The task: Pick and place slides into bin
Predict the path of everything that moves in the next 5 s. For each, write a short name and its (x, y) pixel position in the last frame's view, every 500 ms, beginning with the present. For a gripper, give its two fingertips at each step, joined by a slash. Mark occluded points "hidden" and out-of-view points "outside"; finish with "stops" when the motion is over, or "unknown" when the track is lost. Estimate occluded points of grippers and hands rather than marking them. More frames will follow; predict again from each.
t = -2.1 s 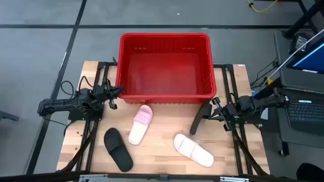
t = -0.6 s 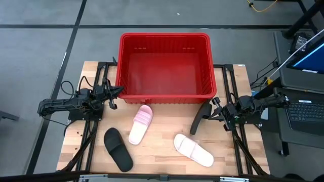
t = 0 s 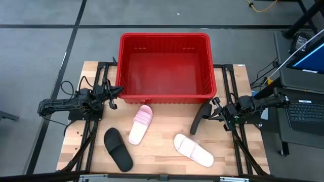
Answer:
robot's left gripper: (124, 87)/(125, 87) (124, 87)/(125, 87) (124, 87)/(125, 87) (124, 87)/(125, 87) (124, 87)/(125, 87) (124, 87)/(125, 87) (124, 87)/(125, 87) (124, 87)/(125, 87) (124, 87)/(125, 87) (123, 86)/(123, 86) (124, 98)/(124, 98)

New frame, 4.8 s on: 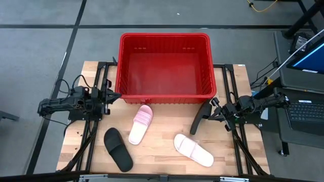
robot's left gripper: (122, 95)/(122, 96) (125, 97)/(125, 98) (124, 99)/(124, 100) (127, 105)/(127, 105) (132, 114)/(132, 114) (132, 128)/(132, 128) (132, 130)/(132, 130) (133, 125)/(133, 129) (133, 125)/(133, 131) (136, 127)/(136, 133) (137, 136)/(137, 142)
robot's right gripper: (208, 120)/(208, 119) (208, 120)/(208, 119) (209, 119)/(208, 119) (205, 117)/(205, 117) (196, 116)/(196, 116) (190, 120)/(190, 119) (190, 119)/(190, 119) (188, 121)/(188, 120) (188, 121)/(188, 120) (186, 122)/(186, 121) (184, 122)/(184, 122)

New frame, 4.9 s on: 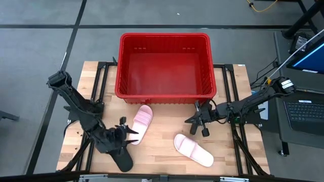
robot's left gripper: (139, 134)/(138, 140) (128, 141)/(128, 146) (116, 143)/(117, 148) (115, 143)/(117, 148) (114, 144)/(116, 149) (116, 150)/(118, 155) (126, 160)/(129, 165) (113, 152)/(115, 157) (114, 148)/(116, 152) (113, 149)/(116, 153) (111, 148)/(113, 152)
robot's right gripper: (185, 122)/(185, 122) (184, 122)/(184, 122) (184, 122)/(184, 122) (182, 117)/(182, 117) stops

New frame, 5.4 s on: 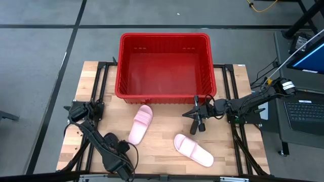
black slide sandal: (117, 154) (117, 153) (123, 154) (128, 155) (135, 153) (148, 141) (154, 119) (149, 97) (143, 74) (139, 63) (142, 59)
robot's left gripper: (111, 148)/(113, 152) (111, 150)/(111, 150) (114, 150)/(114, 150) (120, 152)/(120, 152) (133, 145)/(133, 145) (146, 131)/(146, 132) (152, 112)/(152, 112) (146, 93)/(146, 93) (138, 67)/(138, 67) (134, 58)/(134, 58) (137, 51)/(137, 51)
robot's right gripper: (182, 116)/(182, 115) (182, 116)/(182, 115) (182, 116)/(182, 115) (182, 116)/(182, 115) (182, 115)/(182, 115) (183, 114)/(183, 114) (183, 114)/(183, 113) (183, 114)/(183, 113) (186, 106)/(186, 106) (186, 98)/(186, 98) (187, 85)/(187, 85)

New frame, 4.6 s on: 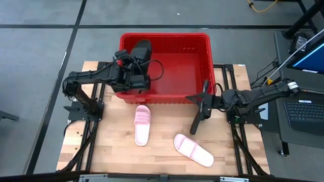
black slide sandal: (140, 61) (142, 58) (142, 58) (142, 58) (142, 59) (140, 62) (138, 65) (137, 67) (136, 70) stops
robot's left gripper: (134, 56)/(134, 56) (136, 48)/(136, 48) (140, 41)/(140, 41) (142, 47)/(142, 47) (135, 55)/(135, 55) (135, 57)/(135, 57) (136, 57)/(136, 57) (134, 61)/(134, 61) (134, 63)/(134, 63) (135, 65)/(135, 65) (135, 65)/(136, 67)
robot's right gripper: (185, 97)/(185, 97) (187, 83)/(187, 82) (190, 77)/(190, 76) stops

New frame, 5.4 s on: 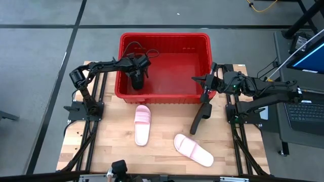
robot's left gripper: (135, 64)/(136, 68) (135, 66)/(136, 70) (133, 64)/(134, 69) (136, 63)/(136, 68) (132, 57)/(134, 61) (131, 65)/(132, 67) (135, 74)/(135, 74) (134, 87)/(134, 87) (134, 104)/(134, 104) (146, 117)/(146, 117) (149, 121)/(149, 121)
robot's right gripper: (191, 78)/(191, 78) (191, 78)/(191, 78) (191, 78)/(191, 78) (191, 78)/(191, 78) (191, 78)/(191, 78) (191, 86)/(191, 85) (189, 94)/(189, 93) (181, 102)/(181, 102) (182, 108)/(182, 108) (196, 118)/(196, 117) (210, 124)/(210, 124)

